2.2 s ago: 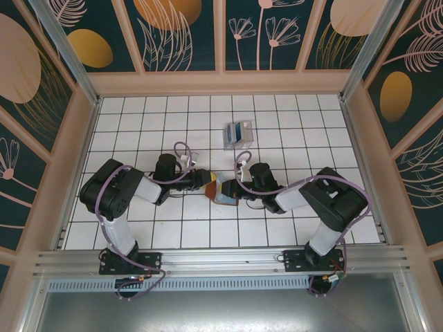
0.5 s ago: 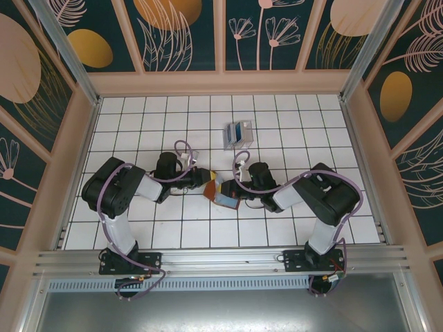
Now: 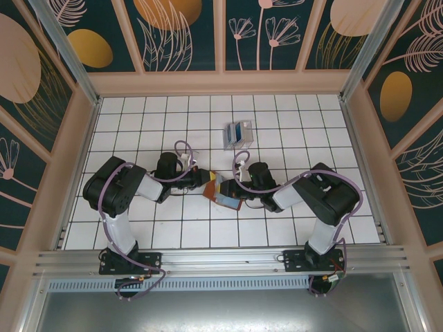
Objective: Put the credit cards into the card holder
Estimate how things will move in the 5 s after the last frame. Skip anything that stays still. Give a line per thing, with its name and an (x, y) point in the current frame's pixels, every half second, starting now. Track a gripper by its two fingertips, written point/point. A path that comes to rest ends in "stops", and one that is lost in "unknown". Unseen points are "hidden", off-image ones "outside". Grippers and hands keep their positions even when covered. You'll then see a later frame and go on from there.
brown leather card holder: (224, 190) (224, 191) (224, 191) (224, 190) (224, 190) (224, 190) (221, 191) (213, 194) (223, 198) (223, 196) (223, 194)
robot's left gripper: (215, 177)/(215, 177) (214, 178)/(214, 178) (214, 178)/(214, 178) (214, 178)/(214, 177) (214, 177)/(214, 177) (213, 177)/(214, 176) (211, 174)/(214, 171) (200, 178)/(200, 178) (207, 185)/(208, 185) (205, 183)/(206, 178) (190, 170)/(193, 164)
robot's right gripper: (217, 188)/(219, 189) (221, 186)/(226, 187) (219, 164)/(227, 164) (214, 176)/(227, 174) (226, 185)/(239, 183) (228, 172)/(231, 172) (215, 187)/(218, 186) (207, 190)/(212, 189) (210, 185)/(215, 185) (209, 191)/(213, 191) (207, 196)/(212, 195)

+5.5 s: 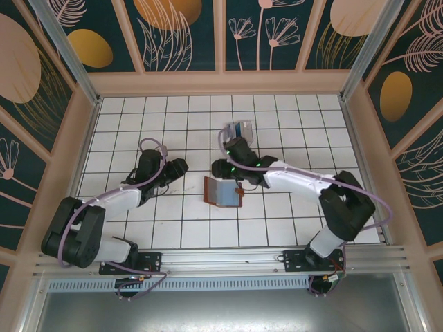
clear plastic card stand: (238, 135) (238, 135) (238, 135) (239, 135) (240, 135) (242, 135) (245, 136) (247, 136) (251, 136) (253, 136) (255, 137)
blue credit card: (233, 133) (233, 133) (233, 133) (234, 133) (235, 133) (236, 134) (238, 134) (240, 134) (244, 134) (246, 134) (248, 135)
robot's left gripper: (178, 169)/(186, 164) (200, 172)/(208, 171) (199, 184)/(209, 185) (197, 188)/(206, 189) (197, 188)/(205, 189) (197, 189)/(207, 190) (193, 191)/(203, 192) stops
robot's right gripper: (214, 170)/(223, 170) (234, 143)/(244, 144) (239, 130)/(253, 129) (240, 130)/(251, 129) (241, 130)/(250, 129) (239, 131)/(249, 129) (246, 130)/(252, 129) (249, 131)/(255, 129) (253, 130)/(257, 129) (256, 130)/(261, 129) (258, 130)/(264, 129)

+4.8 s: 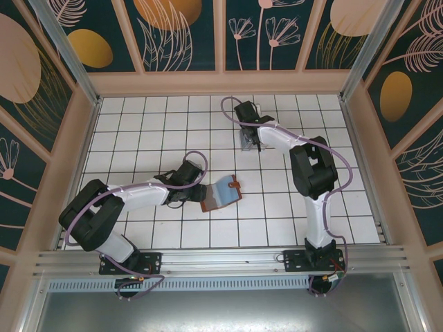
clear plastic card stand: (254, 136) (257, 137) (262, 137) stops
blue credit card: (247, 135) (250, 136) (254, 135) (253, 140) (238, 161) (227, 187) (226, 192) (223, 194) stops
robot's right gripper: (257, 130)/(263, 129) (261, 130)/(265, 130) (264, 129)/(264, 129) (263, 127)/(263, 127) (243, 159)/(243, 159) (231, 184)/(231, 184) (230, 190)/(230, 190) (228, 189)/(228, 189) (226, 192)/(226, 192) (225, 189)/(225, 189) (221, 191)/(222, 192)

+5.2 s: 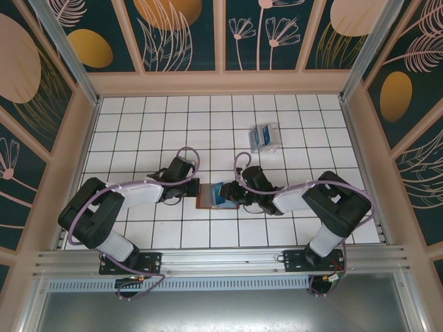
robot's right gripper: (220, 192)/(223, 193) (218, 194)/(223, 195) (215, 197)/(217, 197) (216, 196)/(220, 196) (217, 197)/(219, 197) (206, 198)/(211, 199) (210, 196)/(220, 195) (211, 199)/(222, 199) (207, 199)/(217, 198) (206, 201)/(215, 200) (222, 205)/(232, 204)

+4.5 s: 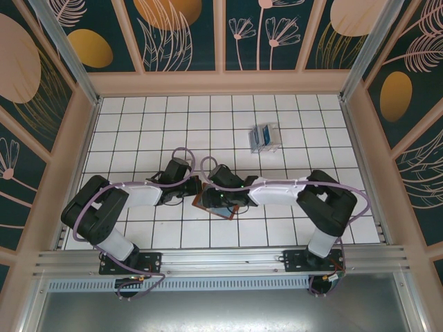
robot's right gripper: (206, 201)/(215, 200) (222, 205)/(232, 204) (224, 209)/(235, 209) (222, 208)/(230, 207) (221, 206)/(227, 205) (218, 203)/(224, 203) (216, 201)/(224, 201) (219, 195)/(225, 194) (221, 195)/(225, 194) (217, 194)/(221, 193) (212, 195)/(219, 193)

